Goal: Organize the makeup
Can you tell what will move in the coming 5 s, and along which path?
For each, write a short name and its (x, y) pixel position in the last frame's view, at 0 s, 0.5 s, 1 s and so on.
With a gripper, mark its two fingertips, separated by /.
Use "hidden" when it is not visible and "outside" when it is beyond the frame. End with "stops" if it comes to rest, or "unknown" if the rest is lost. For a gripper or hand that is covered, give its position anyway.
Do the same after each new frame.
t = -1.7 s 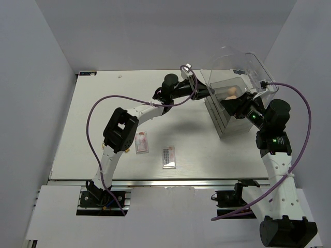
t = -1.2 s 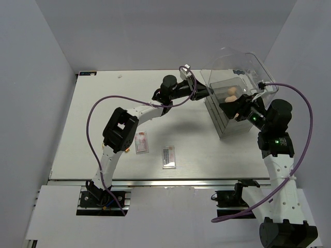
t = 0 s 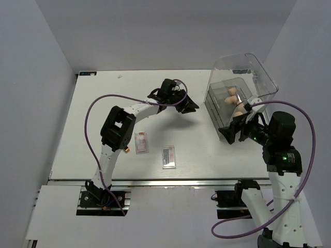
clear plastic drawer: (228, 111) (228, 111) (228, 111) (228, 111) (228, 111) (228, 111) (224, 111) (218, 113) stops
robot's left gripper: (196, 110)/(199, 108) (207, 106)/(209, 103) (213, 104)/(215, 101) (214, 107)/(215, 104) (213, 110)/(215, 107) (215, 108)/(216, 107) (213, 108)/(213, 108) (202, 111)/(202, 111) (190, 114)/(197, 105) (140, 98)/(151, 91) (112, 117)/(125, 109)
robot's right gripper: (219, 128)/(232, 118) (221, 122)/(225, 119) (221, 119)/(224, 117) (221, 117)/(224, 116) (221, 117)/(224, 116) (221, 117)/(224, 116) (221, 118)/(224, 116) (221, 118)/(224, 116) (210, 130)/(218, 118) (187, 142)/(194, 128) (171, 145)/(181, 140)

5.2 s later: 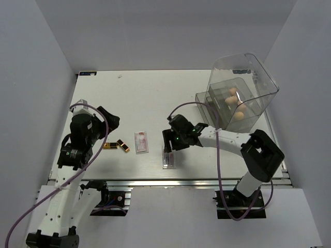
clear case of dark eyelashes: (169, 157) (169, 157) (169, 157) (170, 150) (171, 140) (184, 116) (201, 103) (210, 103) (210, 106) (210, 111) (211, 112)
robot's left gripper: (104, 126)/(117, 117) (101, 133)/(114, 123) (102, 135)/(115, 125) (104, 136)/(117, 126) (113, 143)/(125, 134) (118, 139)/(130, 132) (119, 141)/(131, 134) stops
robot's right gripper: (165, 151)/(176, 148) (158, 155)/(173, 151) (161, 157)/(175, 152) (162, 156)/(173, 152) (163, 146)/(173, 139) (178, 112)/(189, 106) (192, 98)/(203, 91) (200, 100)/(209, 92) (200, 104)/(208, 96) (200, 109)/(209, 101) (200, 109)/(208, 102)

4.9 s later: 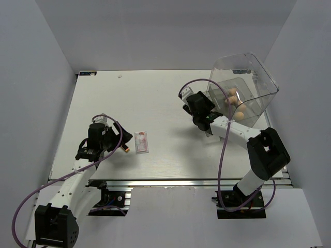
pink eyelash case: (141, 143) (141, 143) (141, 143) (141, 143) (142, 143) (143, 141) (166, 114) (193, 103) (206, 104) (210, 108) (210, 111)
robot's left gripper: (119, 142)/(131, 135) (120, 143)/(132, 137) (123, 140)/(135, 135) (128, 140)/(143, 138) (133, 141)/(149, 141) (137, 139)/(148, 138) (157, 118)/(168, 115) (194, 98)/(201, 93) (205, 103)/(212, 98) (203, 107)/(212, 101) (204, 102)/(206, 101)
robot's right gripper: (200, 109)/(209, 102) (198, 109)/(208, 100) (181, 103)/(187, 94) (189, 101)/(202, 93) (196, 102)/(209, 96) (200, 103)/(214, 97) (208, 100)/(222, 96) (220, 98)/(220, 98) (221, 101)/(221, 101) stops

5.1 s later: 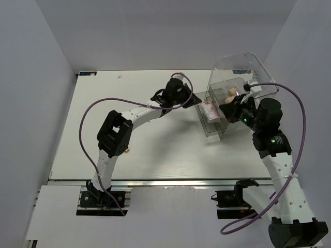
clear plastic drawer: (215, 114) (215, 114) (217, 113) (223, 112) (229, 110) stops
robot's left gripper: (200, 101)/(200, 101) (177, 114)/(177, 114) (136, 109)/(142, 105) (132, 119)/(139, 115) (142, 116)/(150, 111) (168, 121)/(170, 120) (200, 119)/(201, 117) (209, 117)/(213, 113) (212, 121)/(215, 117) (210, 122)/(213, 119) (215, 115)/(217, 112)
robot's right gripper: (220, 105)/(220, 105) (202, 122)/(202, 122) (189, 123)/(189, 123) (197, 118)/(197, 118) (204, 118)/(215, 110) (196, 107)/(196, 107) (210, 90)/(210, 90) (213, 95)/(214, 94) (215, 96)/(216, 95) (215, 98)/(216, 97) (214, 99)/(215, 98)

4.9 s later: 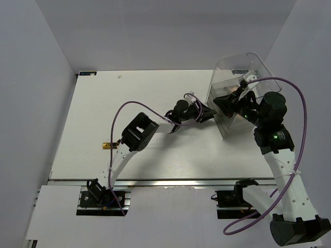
clear plastic drawer: (229, 116) (229, 116) (229, 116) (222, 117) (215, 119) stops
robot's left gripper: (214, 116)/(216, 113) (215, 118)/(217, 115) (217, 114)/(217, 114) (206, 117)/(206, 117) (196, 122)/(199, 117) (182, 107)/(191, 103) (130, 111)/(142, 105) (108, 119)/(123, 111) (92, 131)/(108, 122) (89, 137)/(104, 126) (90, 138)/(105, 127)
robot's right gripper: (214, 99)/(215, 98) (214, 99)/(215, 98) (214, 99)/(215, 98) (213, 101)/(215, 100) (205, 109)/(212, 103) (202, 115)/(207, 108) (183, 131)/(186, 125) (158, 143)/(164, 135) (133, 148)/(141, 138) (126, 152)/(133, 142) (124, 150)/(128, 143)

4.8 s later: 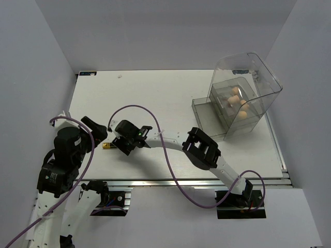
black and gold lipstick: hidden (120, 143) hidden hidden hidden (207, 125) stops
black and gold lipstick: (110, 146) (109, 147) (109, 147) (109, 147) (109, 147) (109, 147) (109, 147) (111, 146) (123, 136) (161, 116) (193, 106)
robot's left gripper: (89, 137)/(104, 126) (94, 140)/(107, 128) (108, 141)/(120, 129) (109, 139)/(123, 130) (107, 139)/(122, 131) (104, 138)/(120, 134) (102, 144)/(116, 142) (107, 147)/(114, 146) (121, 138)/(124, 136) (167, 112)/(170, 110) (194, 107)/(196, 105)
robot's right gripper: (124, 151)/(130, 142) (127, 147)/(129, 144) (157, 113)/(160, 110) (200, 118)/(203, 115) (206, 123)/(211, 119) (202, 121)/(204, 119) (190, 122)/(192, 118) (193, 118)/(195, 114) (198, 107)/(199, 105) (209, 93)/(209, 93) (219, 89)/(219, 89)

